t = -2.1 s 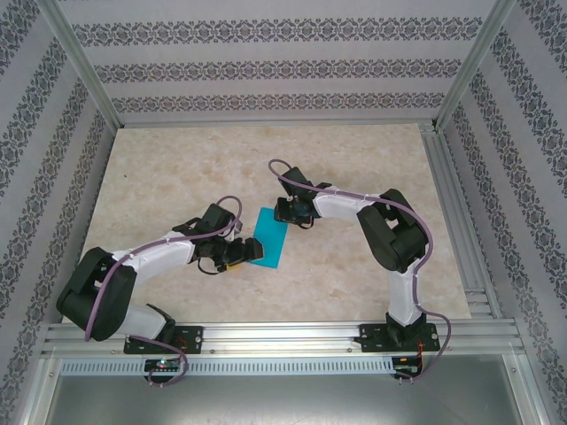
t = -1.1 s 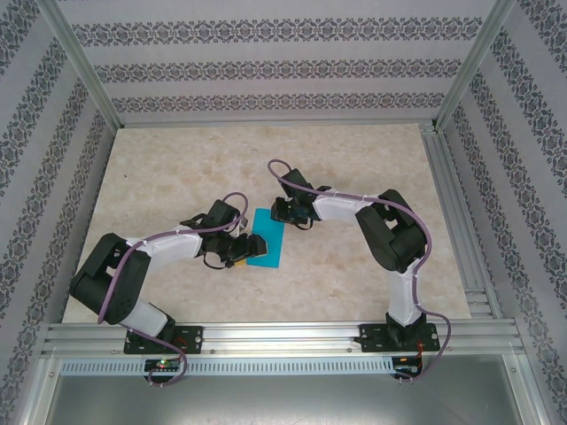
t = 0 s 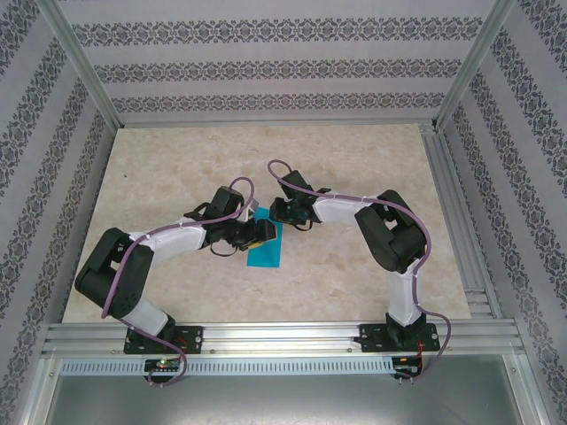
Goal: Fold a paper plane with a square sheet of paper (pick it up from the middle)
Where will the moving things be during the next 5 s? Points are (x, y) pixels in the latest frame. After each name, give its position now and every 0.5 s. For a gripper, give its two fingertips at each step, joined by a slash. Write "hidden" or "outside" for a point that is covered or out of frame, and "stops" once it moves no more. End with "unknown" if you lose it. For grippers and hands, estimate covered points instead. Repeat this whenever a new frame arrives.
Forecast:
robot's right gripper: (272, 217)/(279, 218) (273, 217)/(279, 218) (272, 217)/(279, 218) (272, 219)/(279, 221) (271, 237)/(279, 239) (269, 242)/(276, 244) (271, 244)/(273, 244) (274, 242)/(275, 242) stops

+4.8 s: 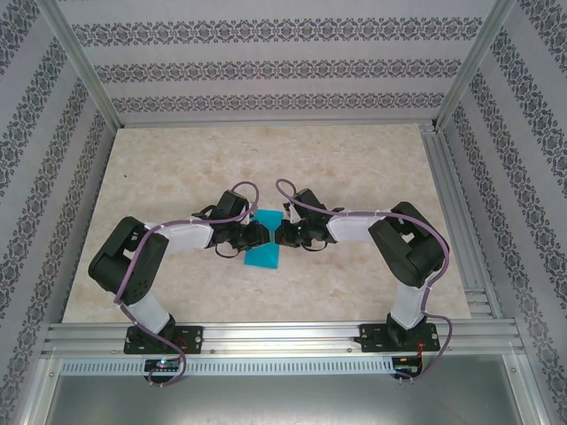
robot's left gripper: (264, 243)/(269, 241) (265, 241)/(270, 239) (264, 244)/(268, 242) (263, 243)/(268, 242) (264, 243)/(269, 241) (260, 246)/(265, 244) (260, 246)/(264, 245) (260, 246)/(263, 245) (258, 239)/(261, 238) (254, 239)/(257, 238) (253, 240)/(255, 239)

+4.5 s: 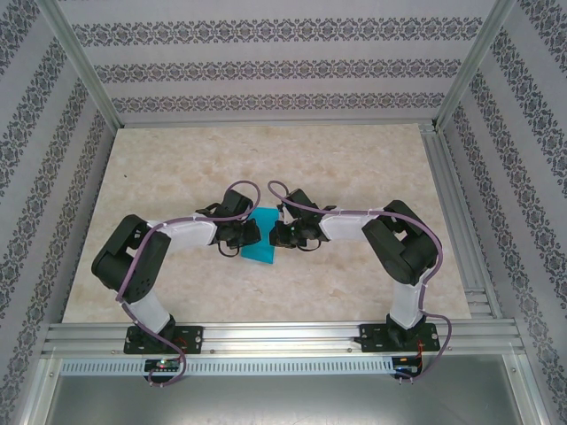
robot's left gripper: (254, 239)/(257, 238) (253, 240)/(255, 239) (253, 240)/(255, 239) (253, 240)/(254, 239) (252, 240)/(254, 239) (252, 240)/(254, 239) (252, 240)/(254, 239) (256, 243)/(259, 242) (256, 245)/(259, 244) (245, 236)/(248, 235) (240, 226)/(243, 224)
robot's right gripper: (271, 244)/(273, 244) (266, 242)/(268, 242) (264, 257)/(266, 257) (266, 260)/(268, 260) (267, 261)/(269, 261) (269, 264)/(271, 264) (264, 255)/(265, 256) stops

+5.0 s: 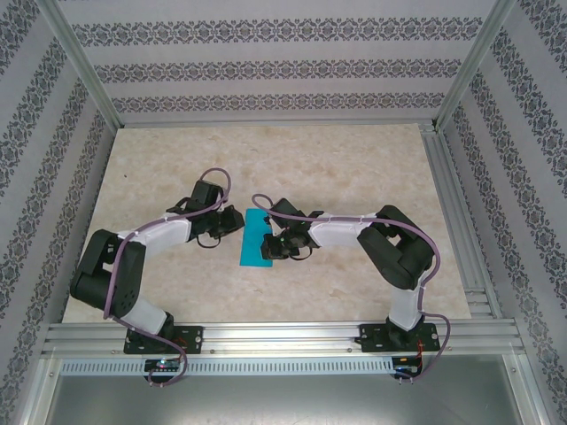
robot's left gripper: (240, 226)/(243, 224) (252, 241)/(253, 240) (251, 241)/(252, 240) (251, 241)/(252, 240) (251, 241)/(252, 240) (251, 241)/(252, 240) (251, 241)/(252, 240) (248, 234)/(256, 230) (245, 238)/(250, 236) (238, 243)/(243, 241) (246, 245)/(253, 241)
robot's right gripper: (264, 258)/(265, 258) (260, 255)/(261, 256) (264, 261)/(266, 261) (265, 265)/(267, 265) (270, 266)/(272, 265) (261, 259)/(263, 259) (271, 268)/(274, 268) (263, 236)/(267, 236) (263, 228)/(268, 229) (258, 238)/(261, 238) (265, 239)/(267, 239)

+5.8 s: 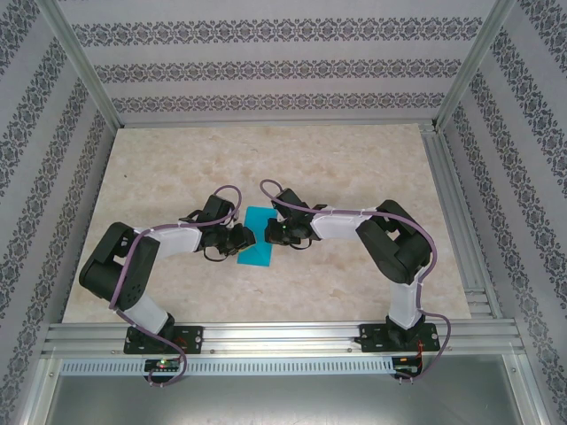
teal sheet of paper: (258, 236) (258, 236) (257, 236) (257, 236) (248, 226) (233, 210) (219, 195) (237, 201) (252, 207) (255, 210) (257, 214)
robot's left gripper: (249, 246)/(254, 243) (251, 243)/(256, 240) (253, 239)/(257, 236) (254, 238)/(256, 236) (246, 222)/(247, 221) (225, 191)/(226, 191) (234, 202)/(235, 202) (254, 216)/(257, 218) (261, 218)/(275, 225) (248, 202)/(263, 202) (248, 214)/(252, 213)
robot's right gripper: (267, 240)/(268, 240) (267, 239)/(268, 239) (267, 239)/(268, 239) (266, 238)/(269, 239) (287, 203)/(298, 207) (318, 203)/(342, 212) (334, 202)/(359, 213) (339, 203)/(364, 216) (335, 206)/(360, 219) (311, 209)/(336, 219) (282, 214)/(306, 221)

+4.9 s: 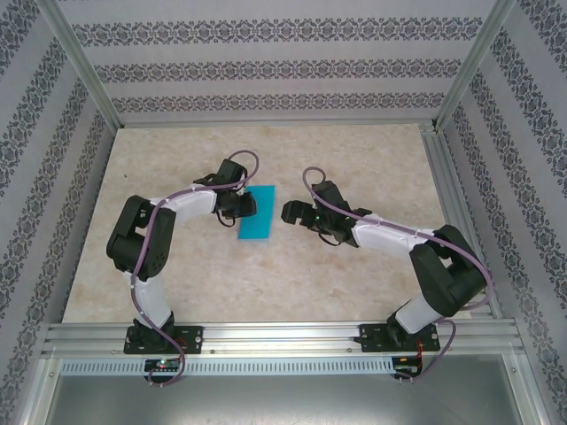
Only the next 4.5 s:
teal sheet of paper: (258, 212) (255, 221) (253, 229) (253, 233) (256, 235) (259, 237) stops
robot's left gripper: (248, 212)/(252, 211) (248, 217)/(252, 215) (242, 233)/(247, 232) (242, 233)/(247, 232) (243, 234)/(249, 231) (251, 228)/(258, 226) stops
robot's right gripper: (286, 213)/(311, 221) (274, 219)/(294, 226) (262, 242)/(277, 248) (262, 251)/(269, 254) (264, 252)/(264, 252) (280, 263)/(280, 263) (277, 258)/(281, 260) (280, 258)/(281, 259) (261, 243)/(262, 243) (258, 247)/(260, 247)

